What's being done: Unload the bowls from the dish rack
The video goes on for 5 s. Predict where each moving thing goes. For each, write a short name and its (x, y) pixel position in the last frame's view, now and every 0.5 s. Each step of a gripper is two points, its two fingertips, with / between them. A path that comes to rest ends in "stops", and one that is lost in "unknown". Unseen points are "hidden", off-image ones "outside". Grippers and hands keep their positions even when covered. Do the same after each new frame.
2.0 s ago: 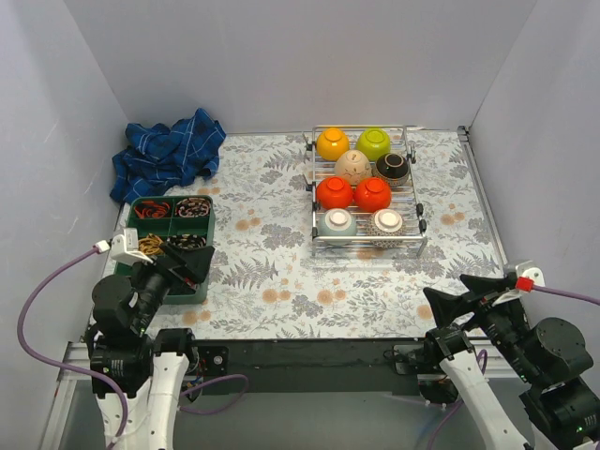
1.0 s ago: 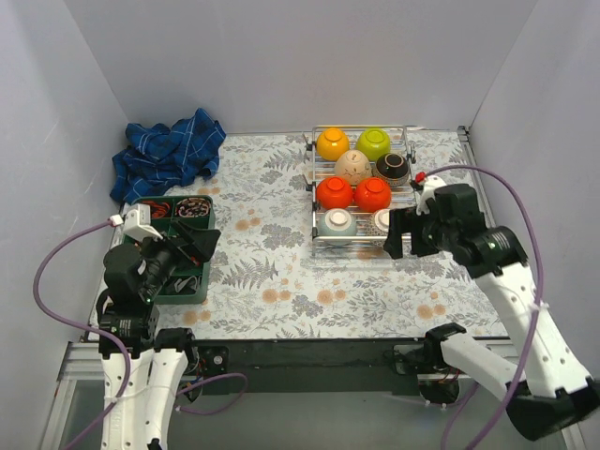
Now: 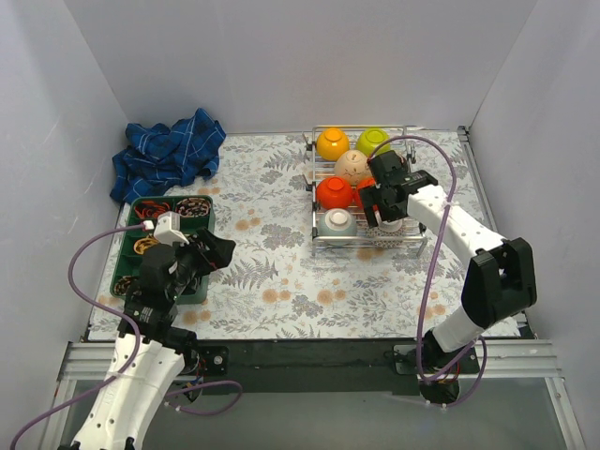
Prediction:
brown patterned bowl: (389, 227) (396, 226) (392, 223) (387, 222) (383, 222) (380, 221) (378, 221) (371, 215) (346, 216) (313, 226) (302, 231)
robot's left gripper: (206, 249)/(233, 241) (207, 245)/(234, 238) (207, 245)/(234, 238) (207, 245)/(234, 238) (206, 245)/(234, 237) (206, 245)/(233, 237) (206, 245)/(234, 238) (209, 245)/(236, 239) (239, 238)/(262, 234) (280, 225)/(299, 221) (288, 225)/(299, 221)
robot's right gripper: (378, 223)/(409, 214) (377, 220)/(408, 210) (365, 227)/(392, 213) (376, 229)/(402, 214) (378, 229)/(403, 214) (381, 228)/(401, 214) (380, 228)/(397, 214) (372, 213)/(393, 201) (349, 206)/(374, 198) (315, 223)/(333, 216) (307, 224)/(318, 219)

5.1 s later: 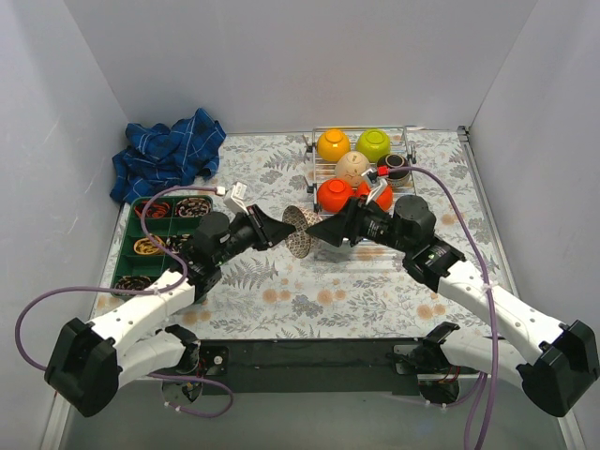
brown patterned bowl: (300, 232) (280, 221) (257, 213) (262, 216) stops
robot's left gripper: (290, 226)/(293, 226) (261, 224)/(264, 223) (239, 216)/(241, 215) (243, 220)/(246, 219) (227, 213)/(255, 203) (221, 237)/(248, 225) (219, 244)/(246, 231) stops
robot's right gripper: (307, 228)/(318, 225) (318, 233)/(338, 227) (340, 240)/(368, 231) (342, 245)/(371, 236) (344, 226)/(373, 225) (347, 219)/(370, 225) (343, 225)/(363, 235) (340, 224)/(357, 235) (345, 221)/(365, 228) (349, 219)/(369, 225) (343, 222)/(361, 230)

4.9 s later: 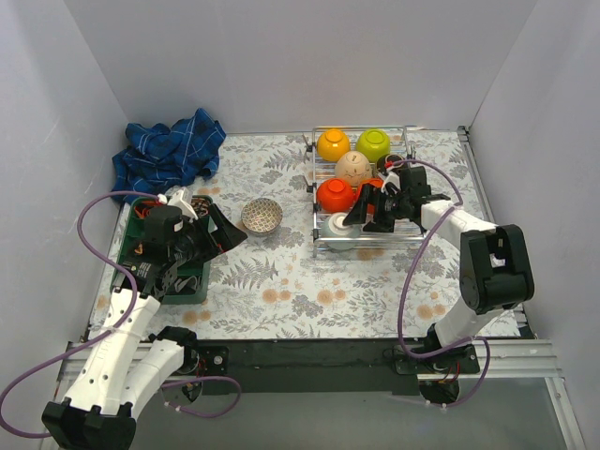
pale green bowl: (340, 231) (339, 230) (338, 230) (341, 226) (343, 215) (340, 207) (314, 214) (304, 210) (296, 211) (293, 215) (284, 208)
robot's left gripper: (219, 248)/(246, 234) (219, 248)/(246, 235) (219, 248)/(246, 235) (220, 248)/(246, 235) (220, 248)/(247, 235) (221, 240)/(248, 226) (236, 224)/(262, 208) (250, 218)/(273, 197) (261, 221)/(281, 202) (280, 224)/(284, 220) (272, 219)/(275, 217)
robot's right gripper: (344, 222)/(363, 228) (342, 223)/(360, 231) (343, 223)/(354, 229) (348, 220)/(363, 225) (359, 213)/(378, 211) (340, 218)/(359, 199) (315, 231)/(324, 211) (301, 228)/(299, 215) (294, 227)/(291, 216) (289, 232)/(283, 222) (291, 234)/(283, 222)

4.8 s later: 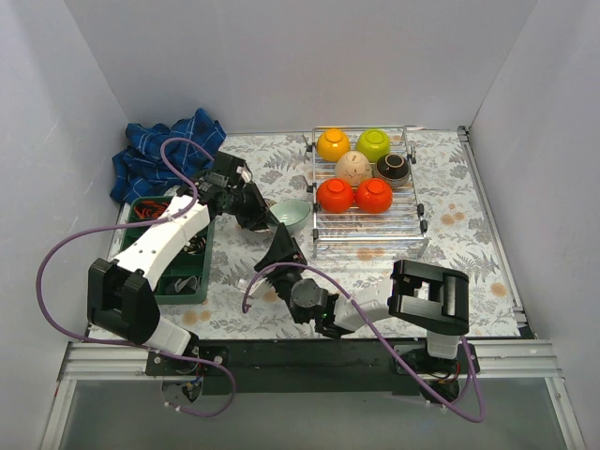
pale green bowl: (288, 217) (277, 190) (262, 199) (263, 205) (263, 211) (263, 214) stops
robot's left gripper: (275, 224)/(278, 222) (263, 197)/(266, 195) (246, 201)/(249, 199) (247, 200)/(251, 199) (248, 210)/(252, 209) (245, 211)/(256, 209) (243, 206)/(250, 204) (242, 216)/(245, 215) (235, 218)/(253, 211) (219, 223)/(247, 209) (209, 249)/(237, 233)
robot's right gripper: (288, 233)/(280, 224) (298, 242)/(292, 227) (309, 239)/(321, 219) (316, 248)/(342, 224) (332, 255)/(362, 236) (334, 259)/(363, 241) (334, 261)/(363, 242) (336, 260)/(365, 242) (348, 250)/(379, 234) (372, 216)/(401, 199) (368, 213)/(385, 188)

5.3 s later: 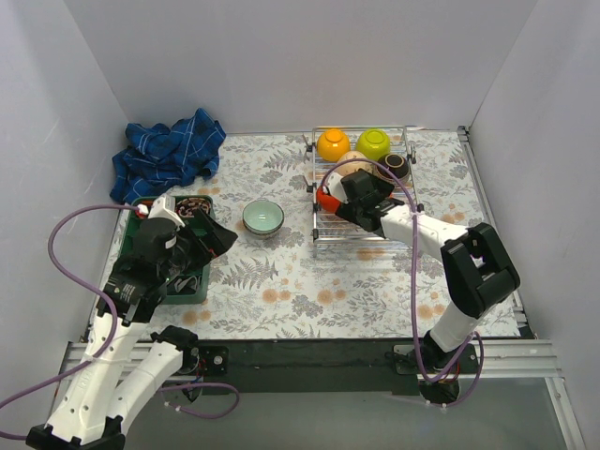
red-orange bowl: (373, 195) (374, 195) (374, 195) (374, 195) (372, 196) hidden (320, 229) (307, 241) (302, 244) (283, 252) (265, 264)
robot's left gripper: (208, 250)/(236, 234) (209, 251)/(236, 234) (206, 252)/(234, 235) (207, 250)/(235, 233) (220, 243)/(246, 229) (245, 233)/(269, 224) (272, 231)/(297, 227) (281, 243)/(296, 239) (291, 246)/(292, 245) (265, 258)/(267, 257) (245, 270)/(247, 269)
robot's right gripper: (369, 212)/(384, 186) (364, 212)/(378, 187) (363, 209)/(376, 185) (362, 211)/(371, 191) (357, 209)/(372, 190) (335, 212)/(359, 198) (316, 223)/(335, 219) (309, 233)/(322, 234) (312, 233)/(321, 237) (317, 235)/(332, 239) (322, 230)/(344, 232)

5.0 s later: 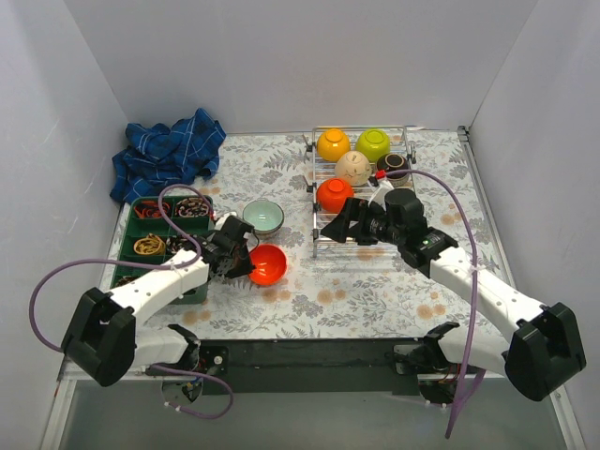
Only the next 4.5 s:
red-orange bowl: (336, 196) (336, 196) (336, 196) (336, 196) (335, 195) (341, 191) (353, 187) (349, 207) (330, 224) (313, 226)
robot's left gripper: (246, 270)/(248, 269) (237, 267)/(251, 263) (224, 251)/(256, 239) (215, 255)/(248, 244) (213, 257)/(246, 245) (213, 257)/(246, 244) (219, 255)/(251, 242) (235, 239)/(267, 226) (249, 235)/(280, 223) (259, 226)/(290, 213)
robot's right gripper: (322, 230)/(344, 232) (328, 213)/(351, 218) (342, 196)/(364, 208) (338, 187)/(357, 200) (337, 189)/(353, 202) (342, 192)/(355, 201) (355, 186)/(373, 186) (350, 219)/(372, 205) (330, 237)/(344, 219) (311, 240)/(311, 228)

